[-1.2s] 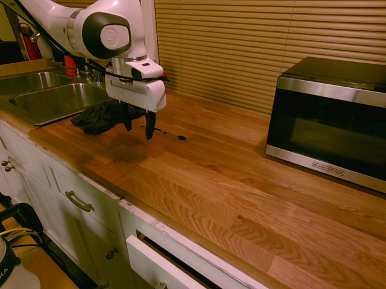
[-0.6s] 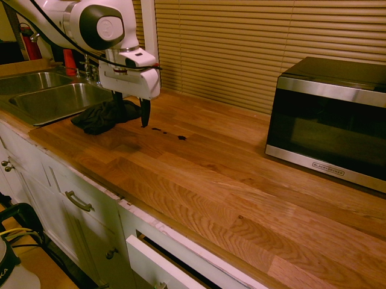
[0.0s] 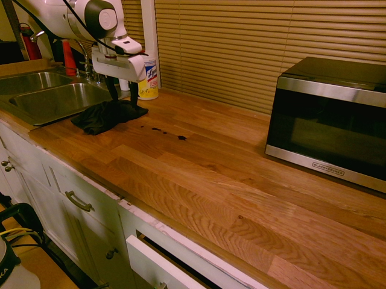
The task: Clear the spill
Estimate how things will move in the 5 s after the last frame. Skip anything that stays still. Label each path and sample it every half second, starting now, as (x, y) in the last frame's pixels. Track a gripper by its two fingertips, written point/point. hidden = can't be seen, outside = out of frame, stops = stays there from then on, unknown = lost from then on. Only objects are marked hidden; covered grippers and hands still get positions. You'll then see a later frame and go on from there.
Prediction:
black cloth: (108, 116) (108, 116) (108, 116) (108, 116) (110, 116) (111, 116) (125, 120) (139, 123) (153, 128) (169, 135) (182, 140)
robot gripper: (116, 104)/(134, 108) (103, 102)/(120, 107) (96, 109)/(113, 115) (97, 113)/(113, 118) (102, 114)/(113, 117) (107, 114)/(113, 116) (122, 117)/(127, 118) (137, 120)/(143, 122) (152, 123)/(158, 125) (169, 129)/(175, 131) (181, 135)/(187, 137)

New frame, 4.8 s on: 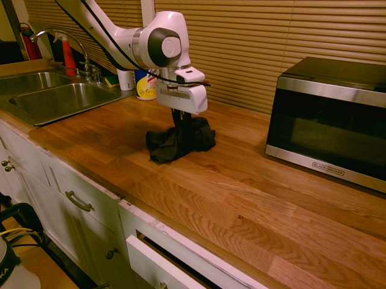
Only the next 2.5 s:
black cloth: (180, 139) (183, 142) (165, 134) (145, 125) (135, 120) (122, 113)
robot gripper: (180, 134)/(186, 136) (181, 135)/(187, 137) (157, 126)/(163, 128) (136, 116)/(142, 117) (124, 111)/(130, 111) (112, 105)/(118, 105)

